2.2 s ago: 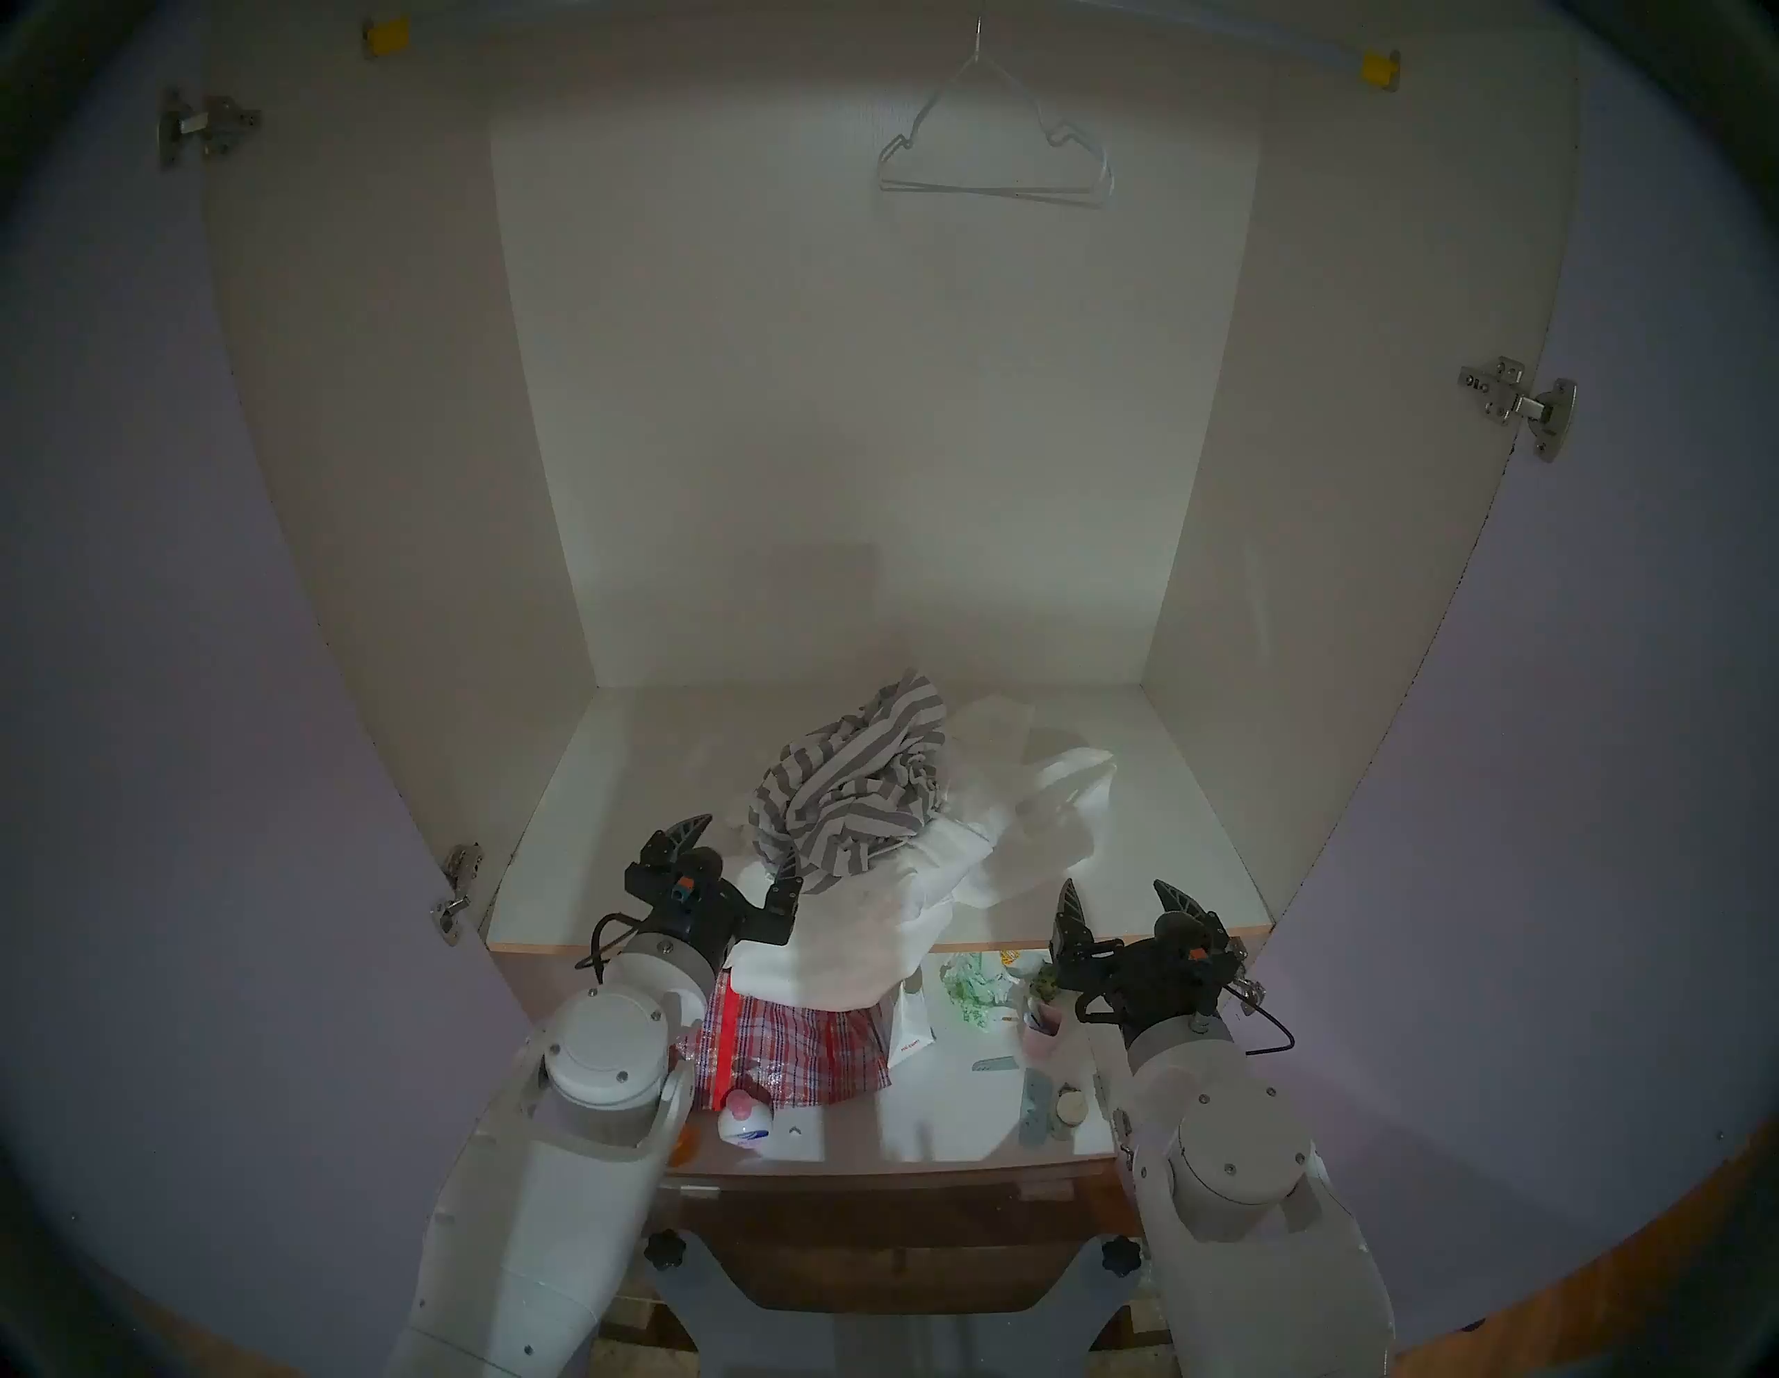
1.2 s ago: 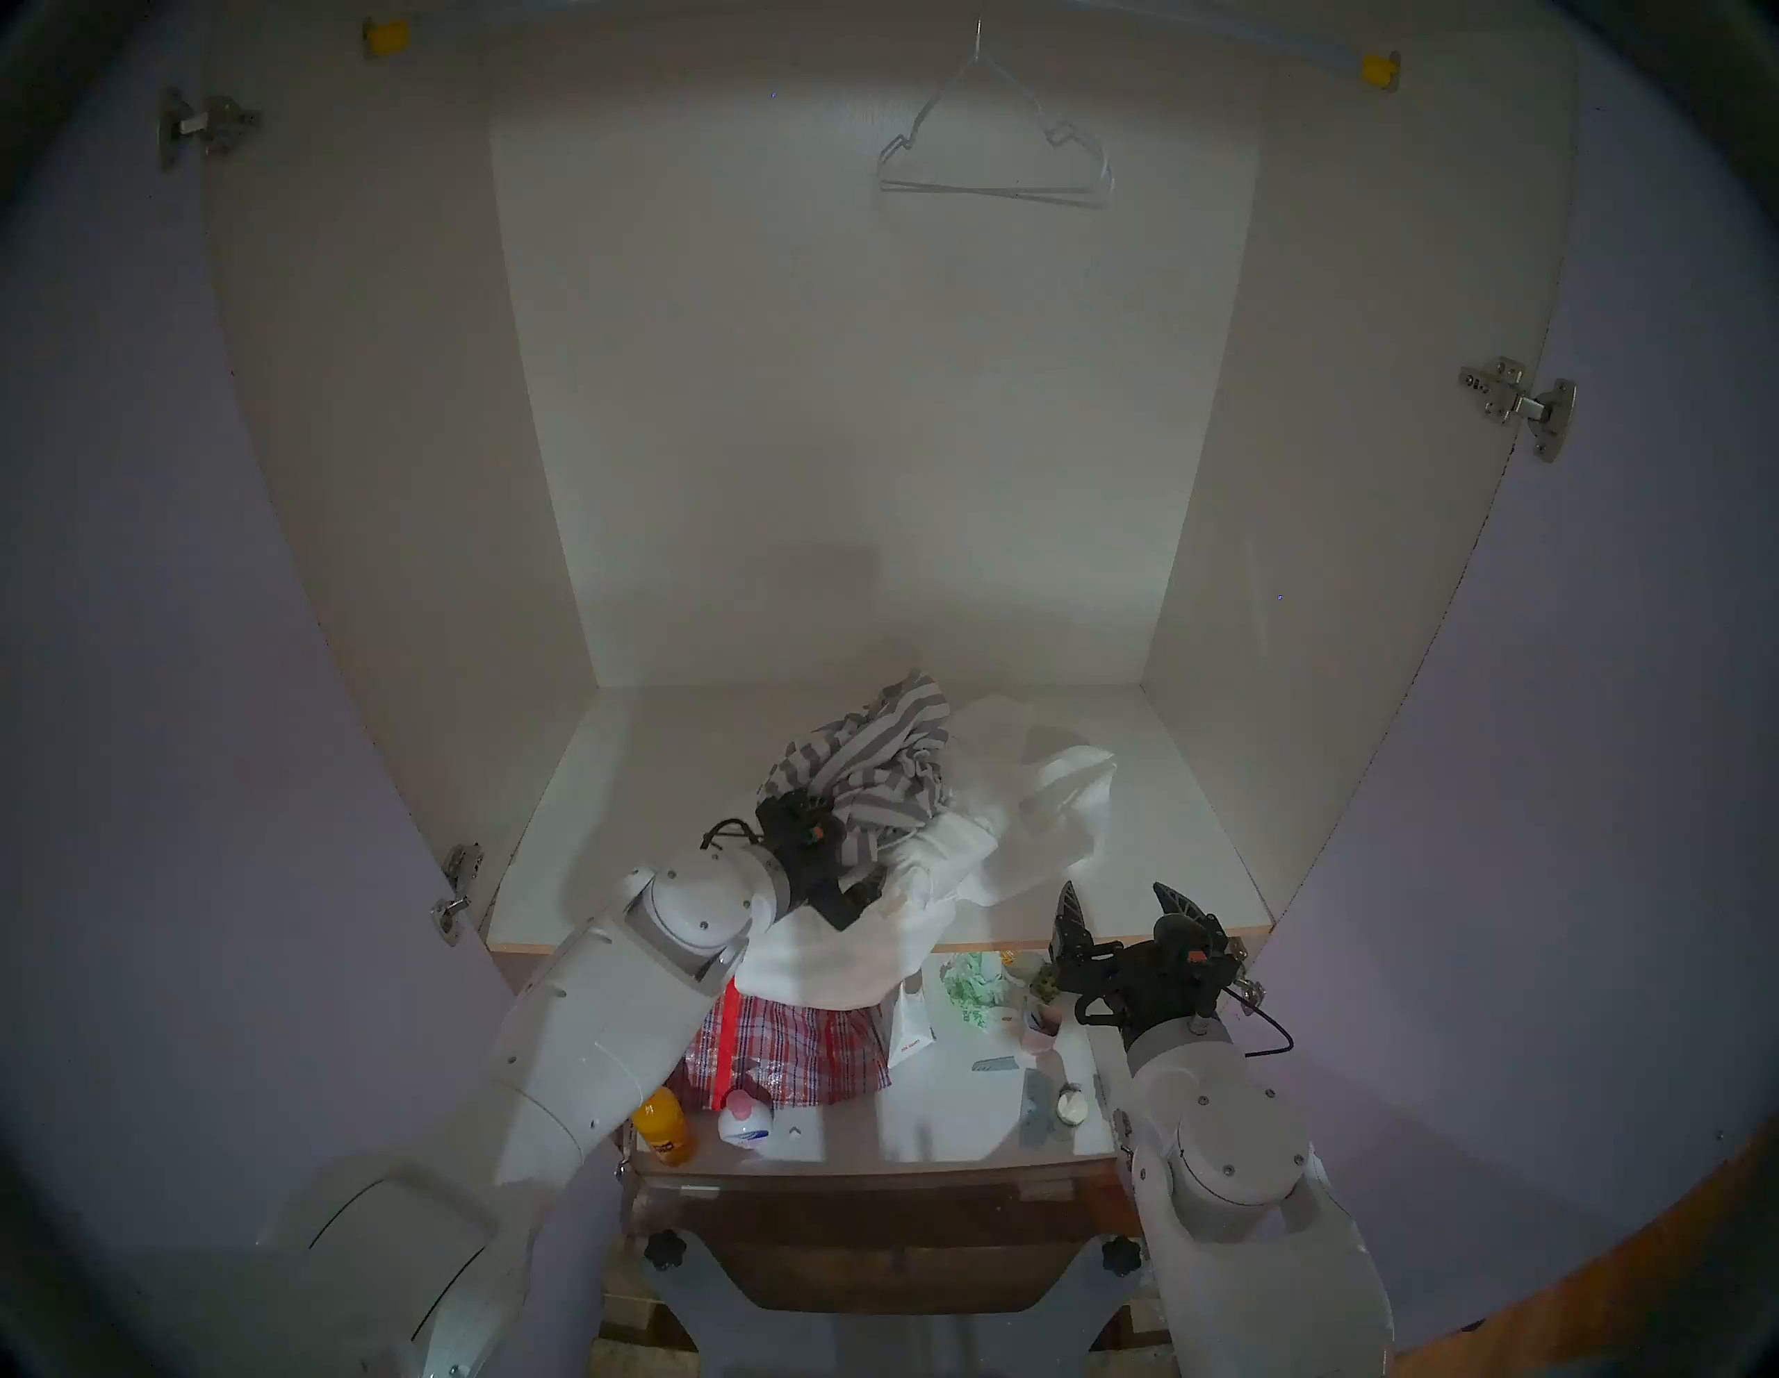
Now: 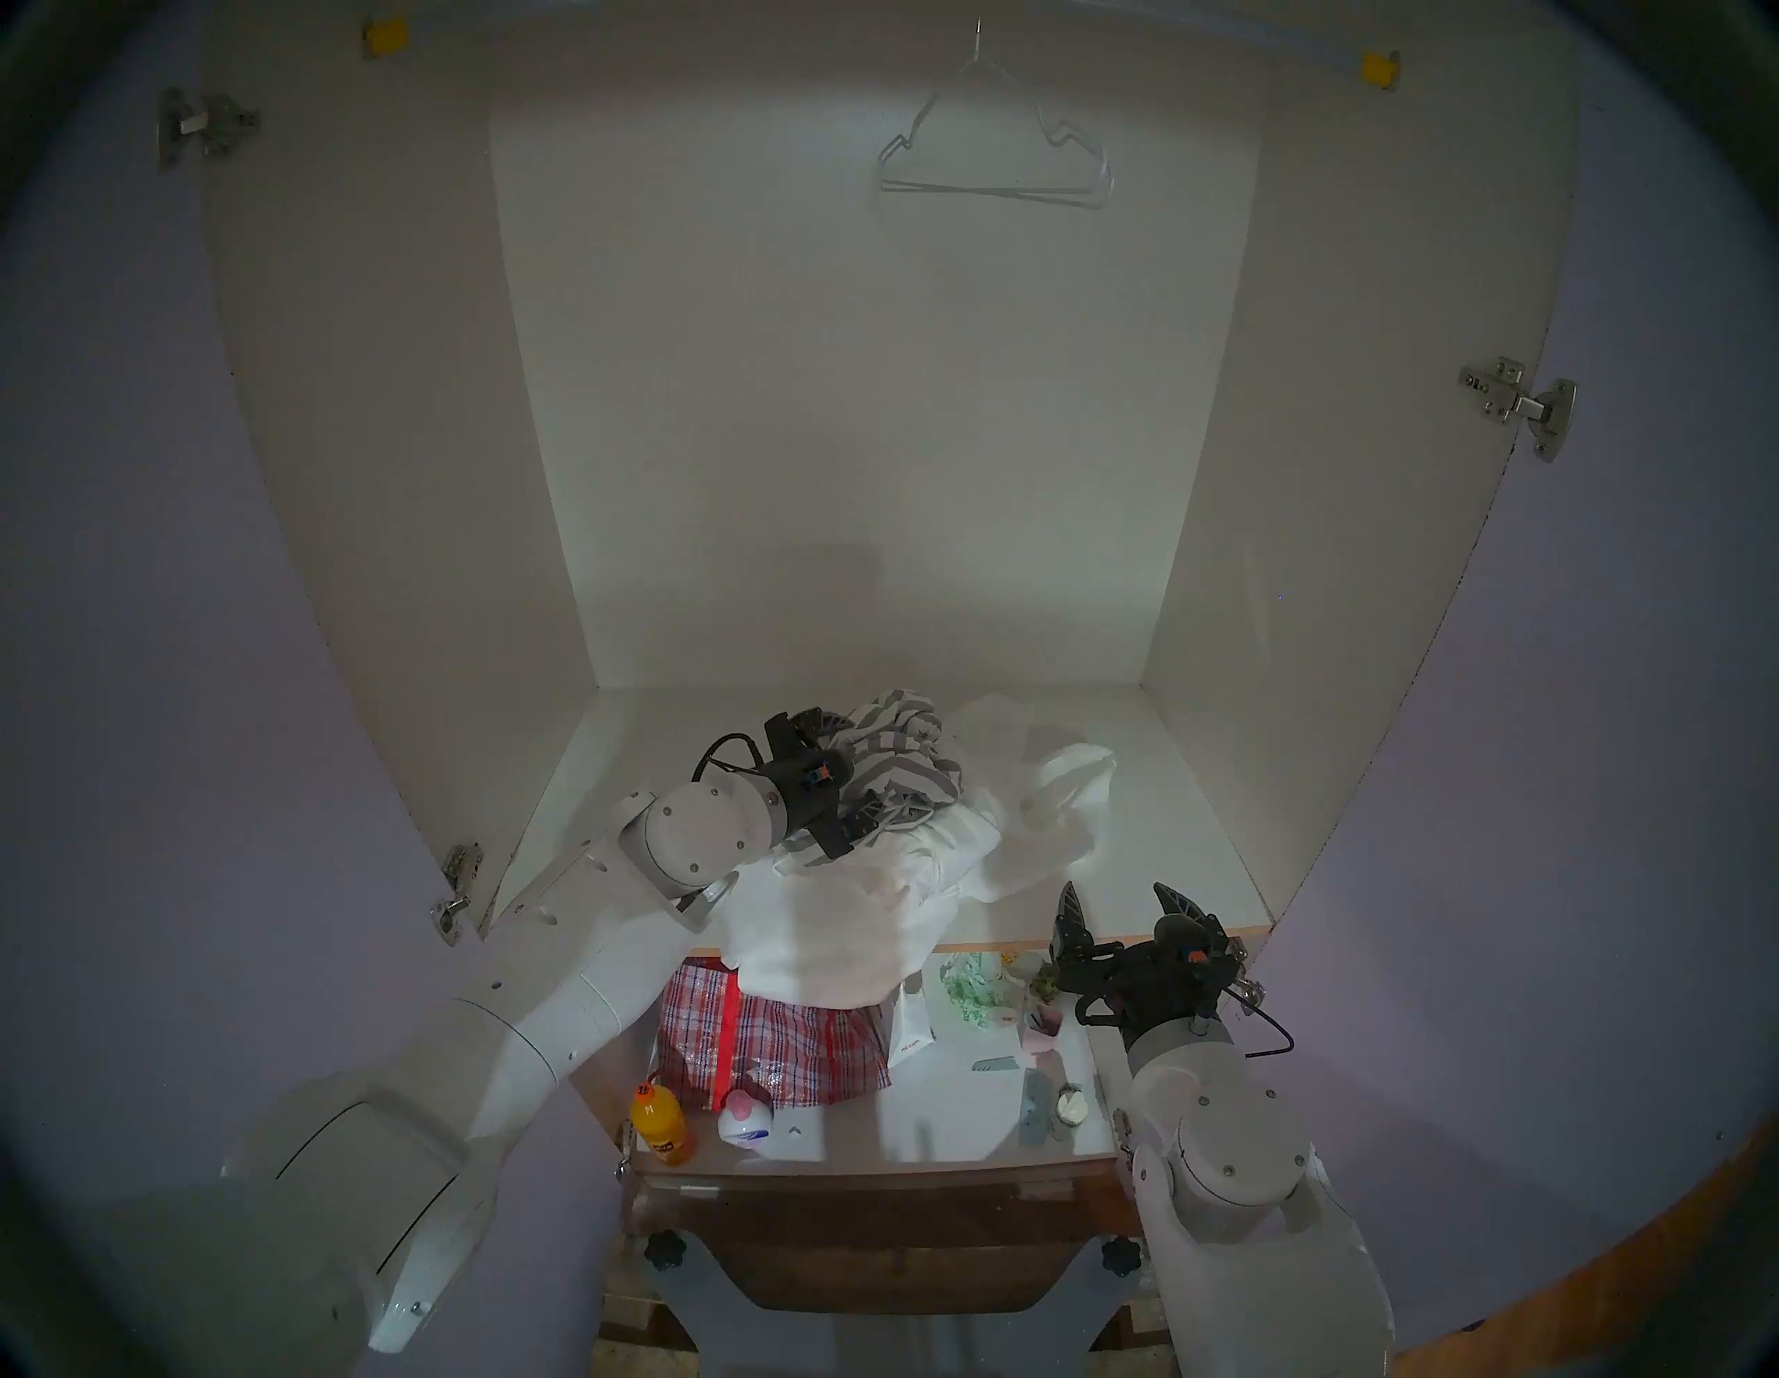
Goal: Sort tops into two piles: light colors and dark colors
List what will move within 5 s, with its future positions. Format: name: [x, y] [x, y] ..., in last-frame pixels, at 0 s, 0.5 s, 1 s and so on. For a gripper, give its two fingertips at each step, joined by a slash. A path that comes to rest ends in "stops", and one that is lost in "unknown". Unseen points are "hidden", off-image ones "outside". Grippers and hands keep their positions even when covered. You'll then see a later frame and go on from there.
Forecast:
grey and white striped top: [876, 767] [845, 758] [780, 723] [725, 700] [707, 727] [690, 754] [683, 784] [720, 830] [729, 842] stops
robot's left gripper: [855, 729]/[885, 788] [778, 653]/[780, 655] [707, 482]/[710, 484] [511, 427]/[515, 429] [399, 441]/[402, 443] [479, 459]/[482, 461] [574, 599]/[576, 602] [705, 715]/[715, 771] [805, 723]/[839, 789] [806, 731]/[830, 795] [824, 800]/[825, 804]

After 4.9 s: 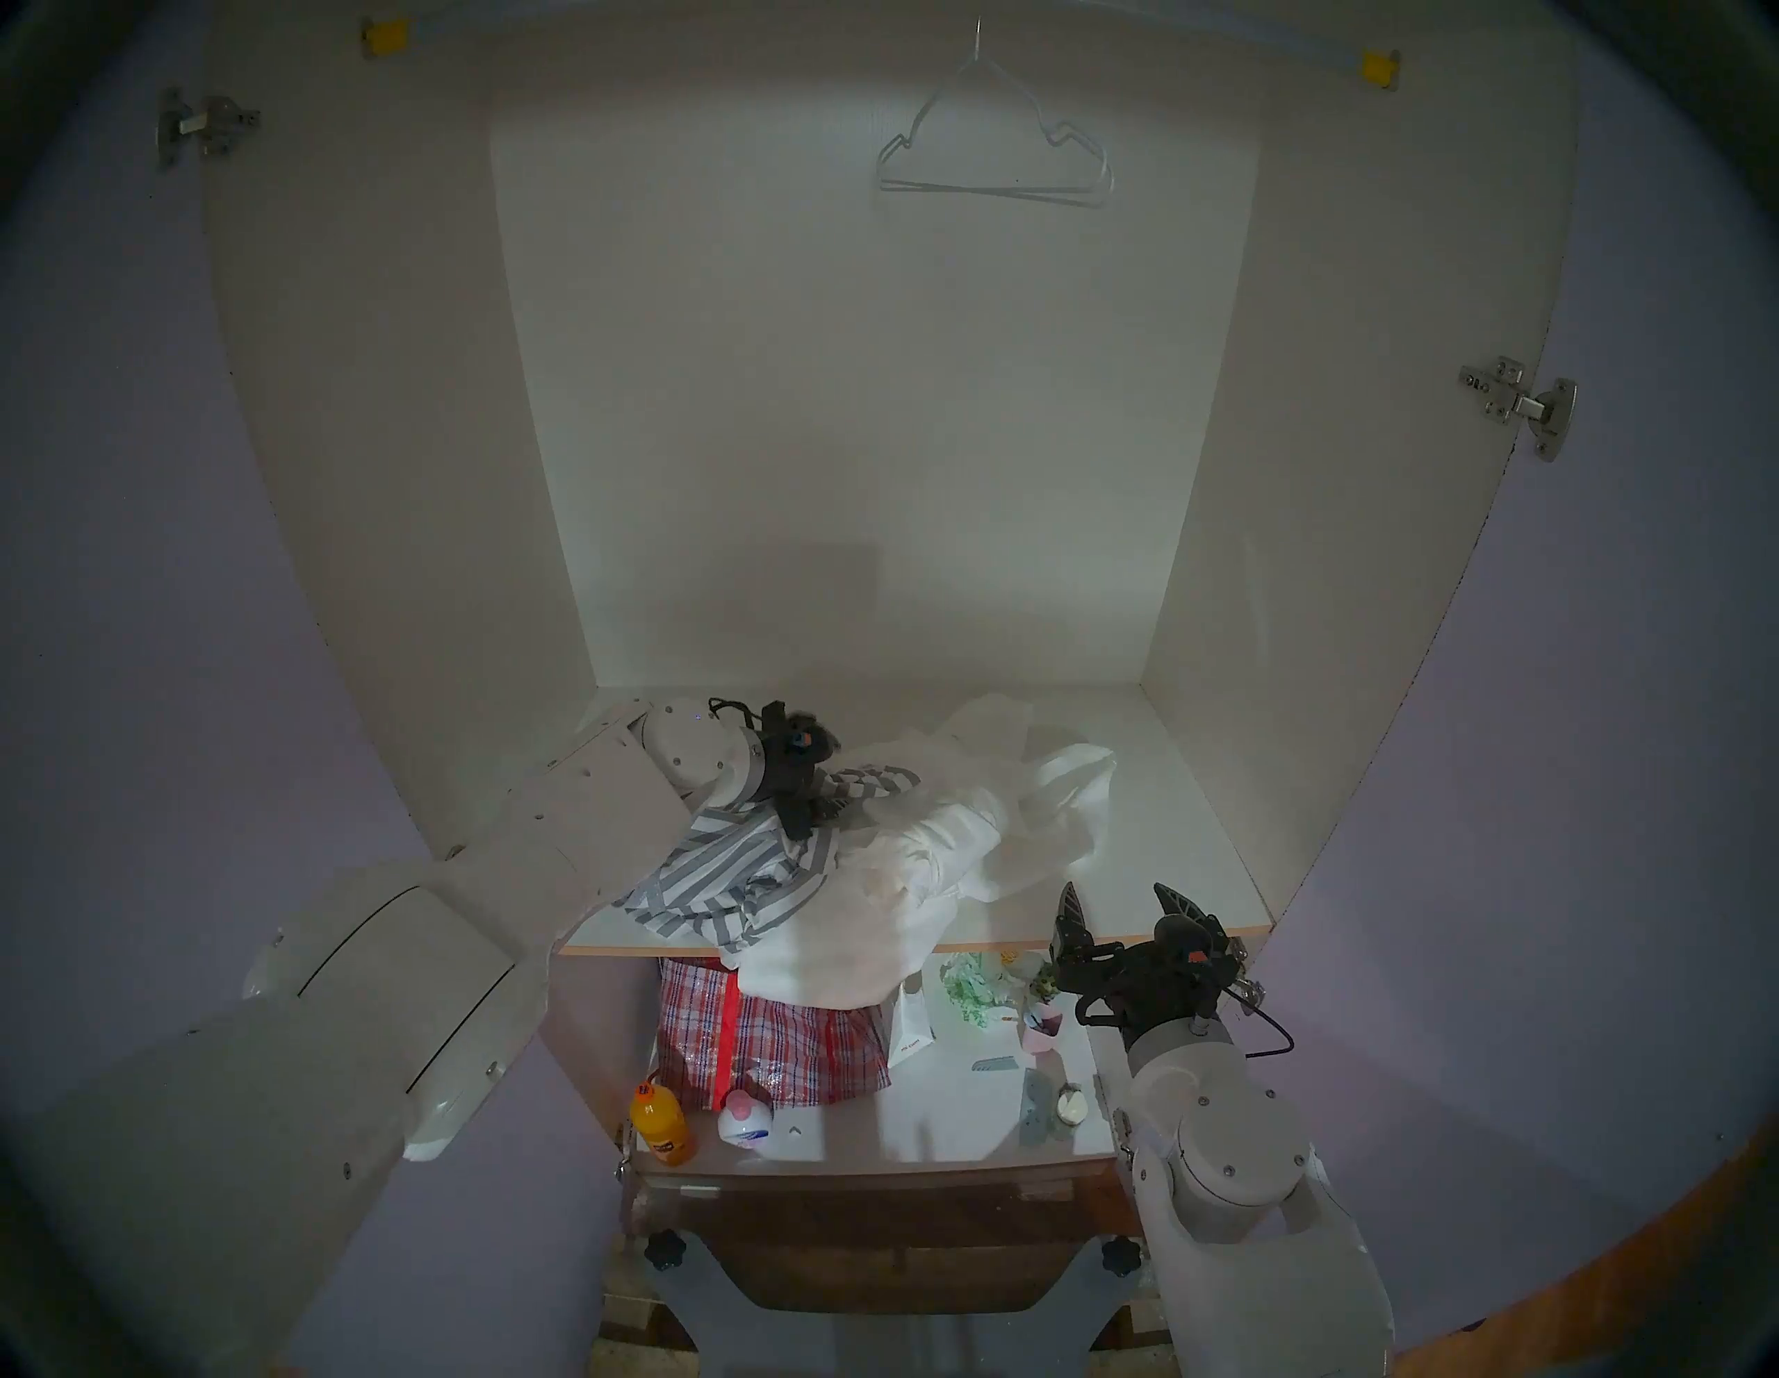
grey and white striped top: [734, 847] [718, 838] [695, 817] [695, 832] [695, 847] [696, 850] [697, 850] [701, 849] [697, 837] [669, 806] [662, 809]
robot's left gripper: [838, 749]/[851, 803] [765, 692]/[766, 694] [630, 651]/[632, 653] [653, 762]/[653, 765] [629, 776]/[627, 786] [704, 741]/[704, 806] [709, 807]/[704, 879] [712, 823]/[707, 893] [723, 809]/[723, 812] [583, 692]/[584, 694] [537, 694]/[538, 696]

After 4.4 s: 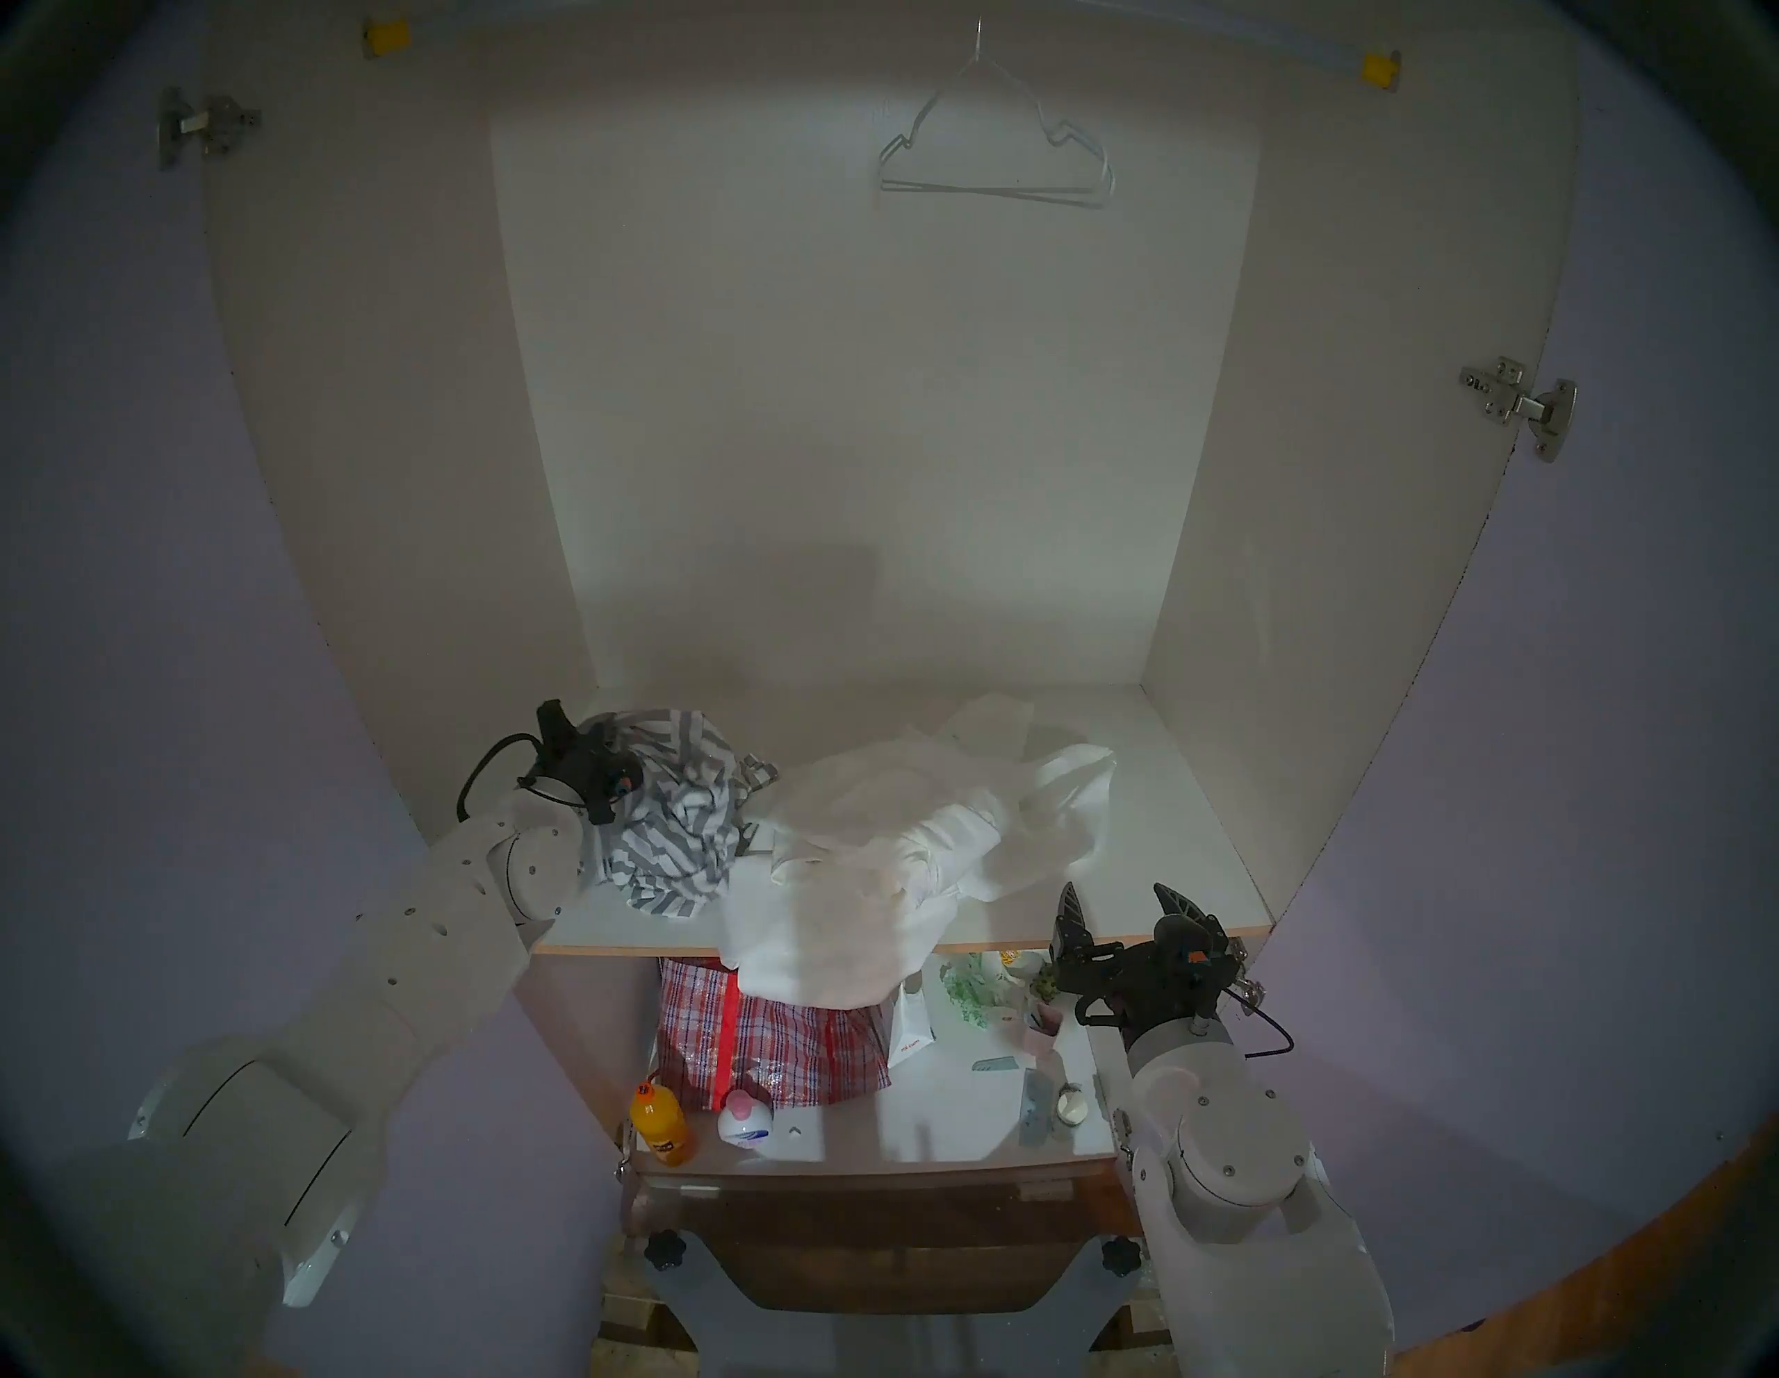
white shirt: [959, 800] [959, 800] [959, 800] [959, 800] [959, 800] [959, 800] [952, 783] [962, 751] [1023, 738] [1084, 732] [1109, 744]
robot's left gripper: [609, 713]/[611, 715] [529, 683]/[530, 686] [566, 714]/[611, 763] [513, 691]/[578, 721] stops
robot's right gripper: [1149, 891]/[1067, 889] [1149, 890]/[1067, 888] [1149, 891]/[1067, 889] [1065, 855]/[991, 849] [1019, 822]/[951, 811] [979, 821]/[917, 806] [924, 752]/[920, 751] [1001, 597]/[997, 596] [1144, 535]/[1139, 533] [1200, 523]/[1196, 522] [1300, 552]/[1296, 549]

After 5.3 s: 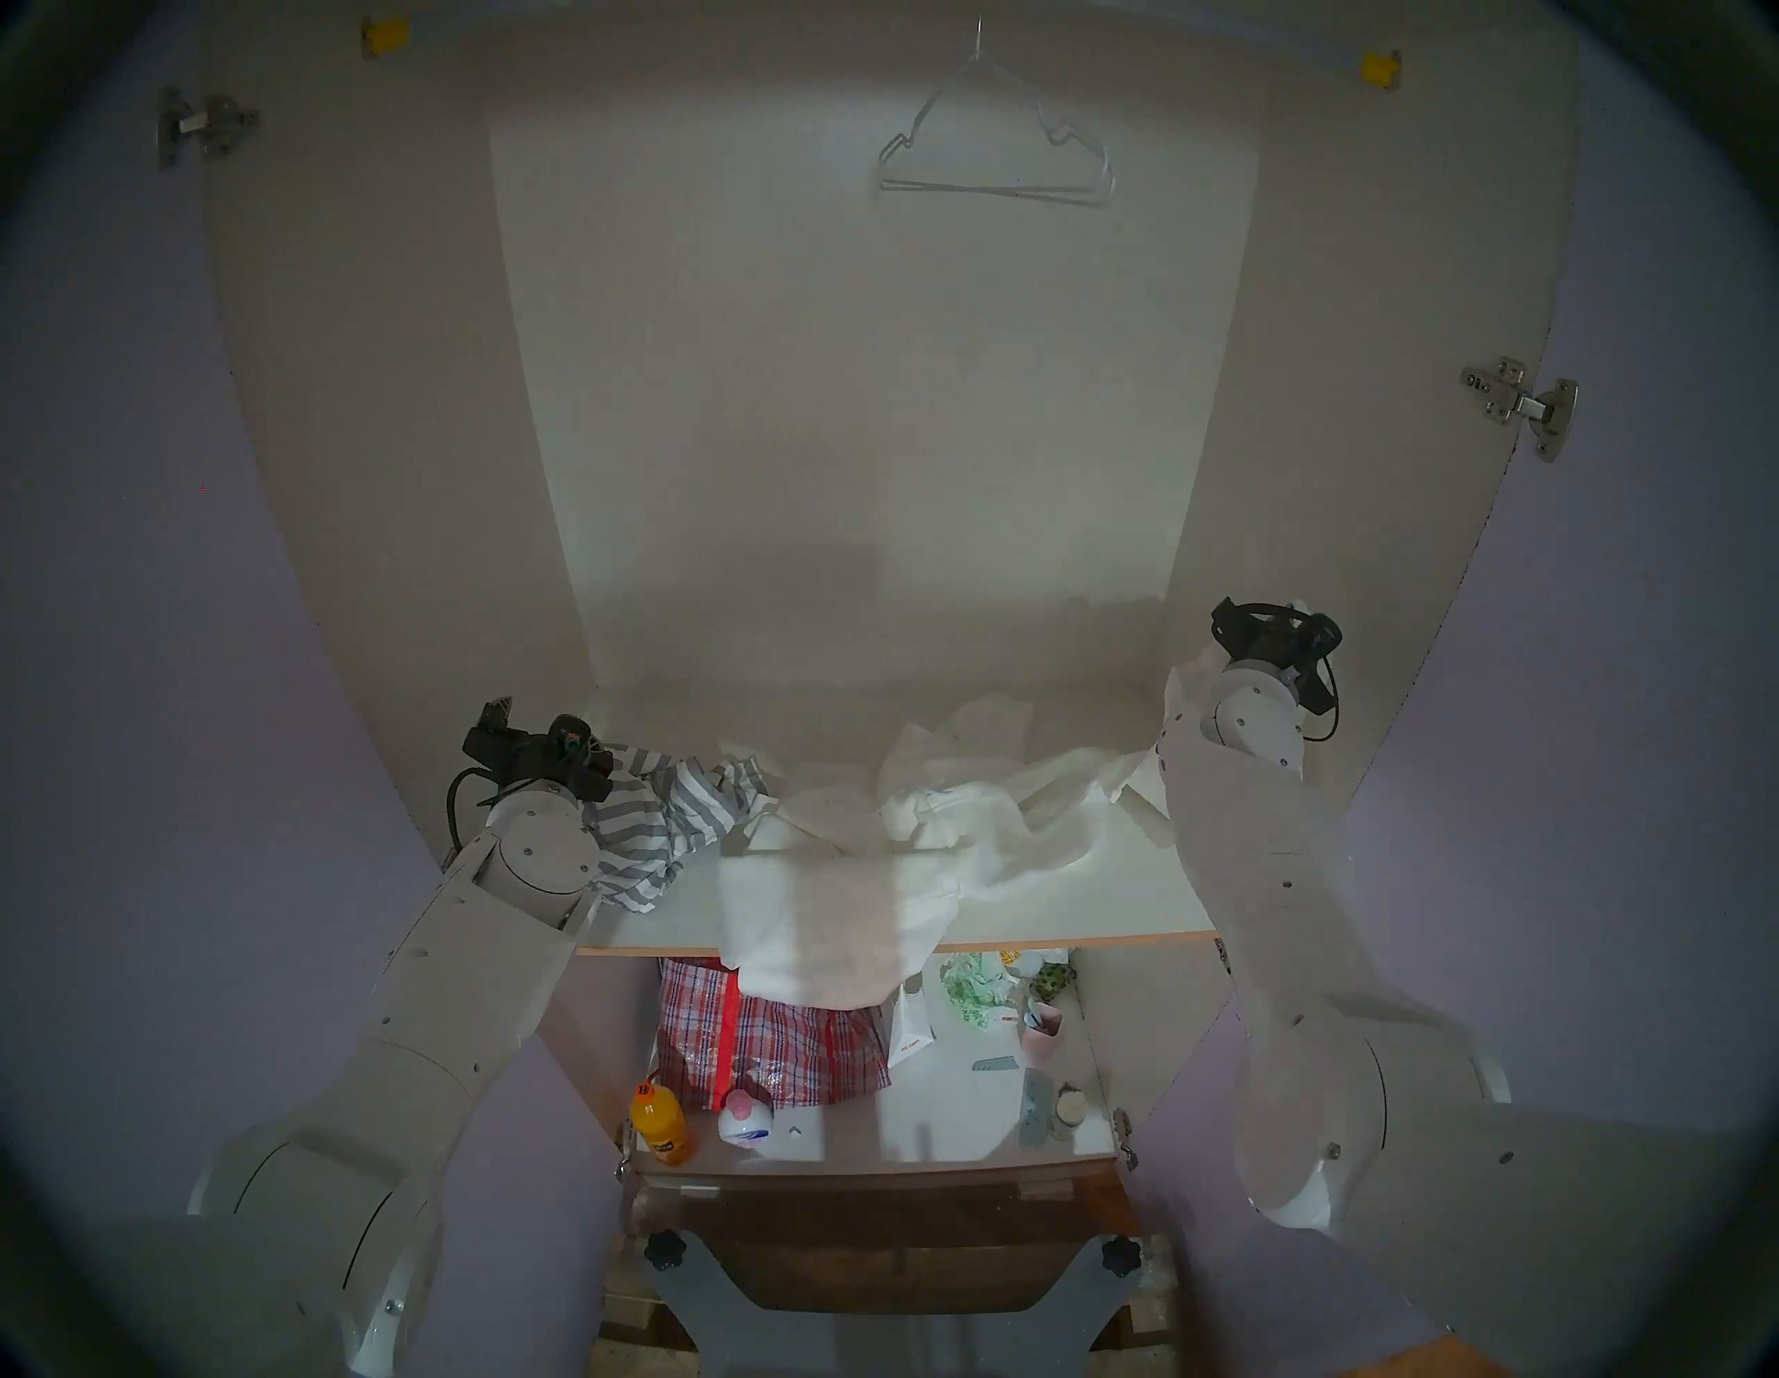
white shirt: [1117, 772] [1117, 775] [1115, 781] [1107, 795] [1108, 798] [1109, 800] [1111, 800] [1114, 799] [1114, 802] stops
cream top: [859, 883] [859, 883] [859, 883] [859, 883] [859, 883] [859, 883] [852, 887] [854, 868] [901, 785] [978, 699] [1035, 709]
robot's right gripper: [1300, 617]/[1297, 614] [1245, 649]/[1242, 646] [1172, 627]/[1169, 625] [1171, 653]/[1126, 616] [1044, 733]/[998, 688] [960, 806]/[921, 755] [966, 830]/[931, 779] [939, 790]/[937, 788] [955, 597]/[953, 595] [1064, 428]/[1061, 426] [1152, 474]/[1149, 473]

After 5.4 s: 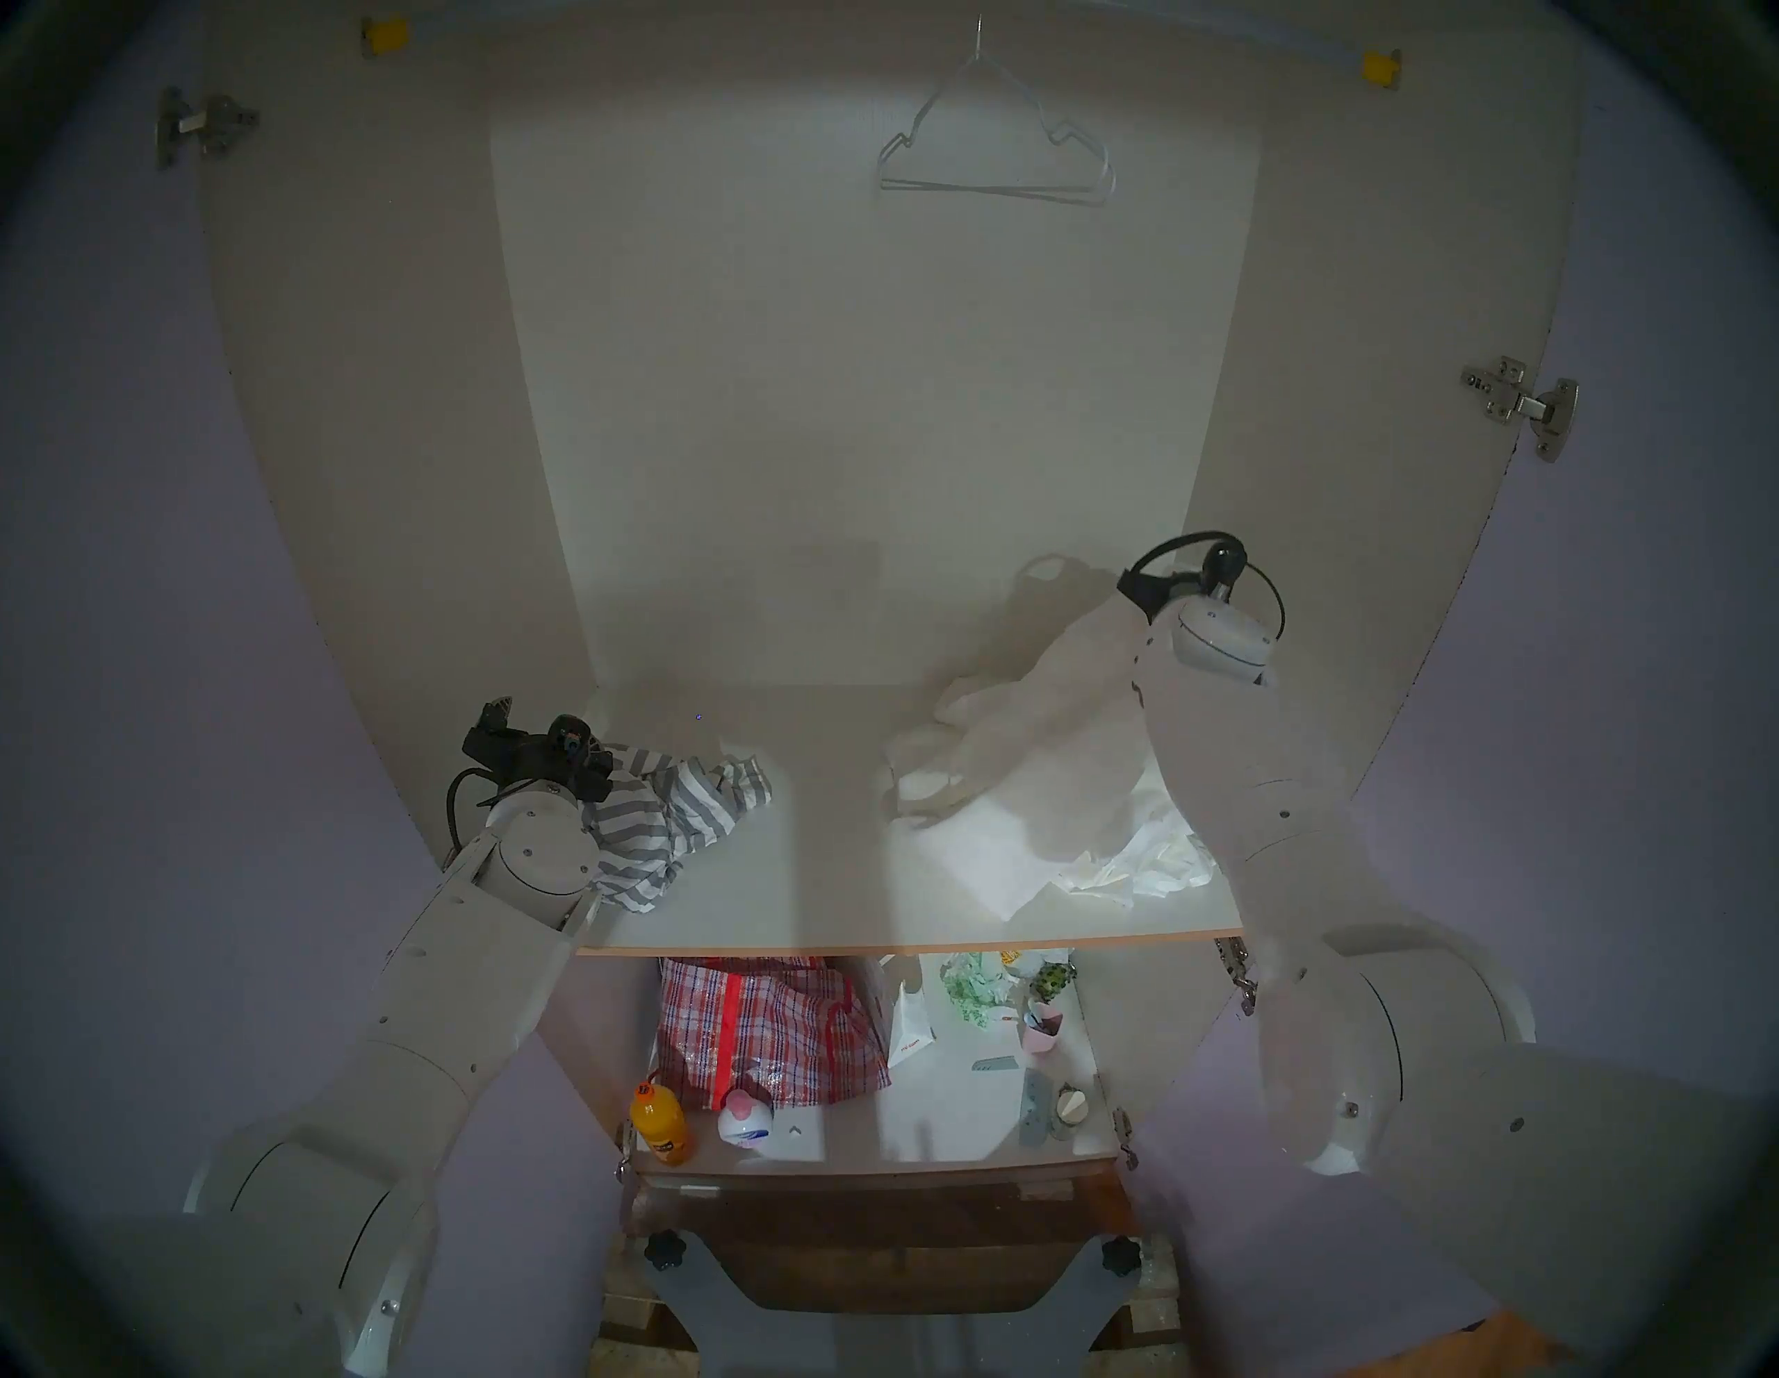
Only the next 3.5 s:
cream top: [1042, 767] [1034, 802] stops
robot's right gripper: [1185, 593]/[1182, 591] [1194, 711]/[1138, 678] [1104, 622]/[1051, 581] [1113, 702]/[1079, 641] [1130, 697]/[1086, 636] [1104, 667]/[1037, 631] [1040, 732]/[973, 726] [1080, 670]/[1010, 687]

